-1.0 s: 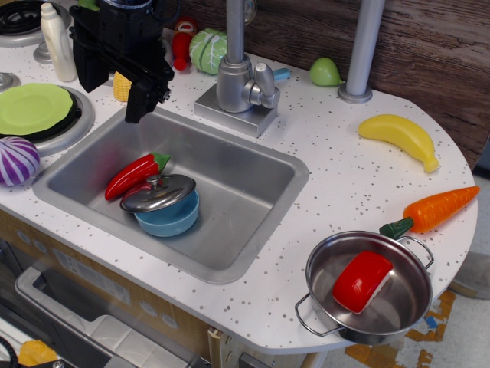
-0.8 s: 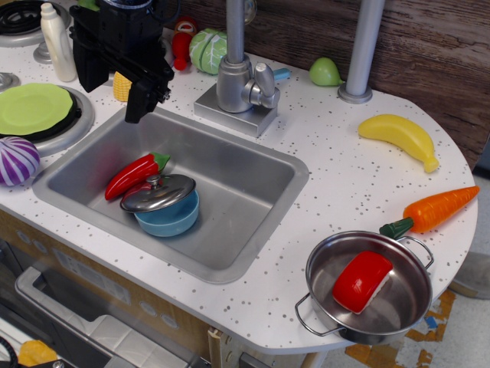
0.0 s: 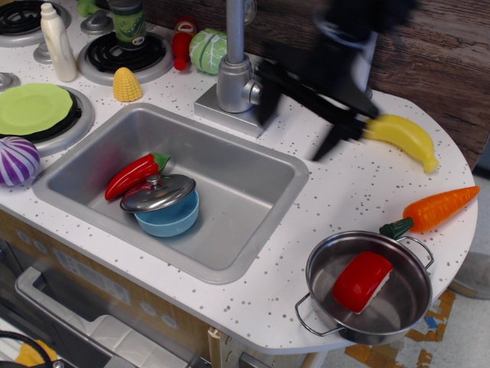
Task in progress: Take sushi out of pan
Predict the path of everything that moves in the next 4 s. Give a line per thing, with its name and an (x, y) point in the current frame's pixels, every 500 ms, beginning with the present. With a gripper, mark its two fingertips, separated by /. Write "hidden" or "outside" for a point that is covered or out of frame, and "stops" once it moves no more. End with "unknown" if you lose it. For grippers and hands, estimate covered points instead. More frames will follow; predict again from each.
red and white sushi: (362, 281) (362, 281) (362, 281) (354, 279) (353, 280) (366, 230) (339, 140) (335, 172) (330, 204)
orange toy carrot: (432, 212) (432, 212) (432, 212) (433, 214) (439, 215) (438, 219) (435, 220) (432, 220) (429, 220)
black robot gripper: (262, 124)/(315, 159) (346, 201)/(408, 231) (351, 241)/(415, 267) (319, 274)/(380, 296) (329, 281)/(375, 296) (339, 230)/(390, 244) (316, 140)/(358, 156) (310, 164)/(357, 182) (303, 189)/(357, 208)

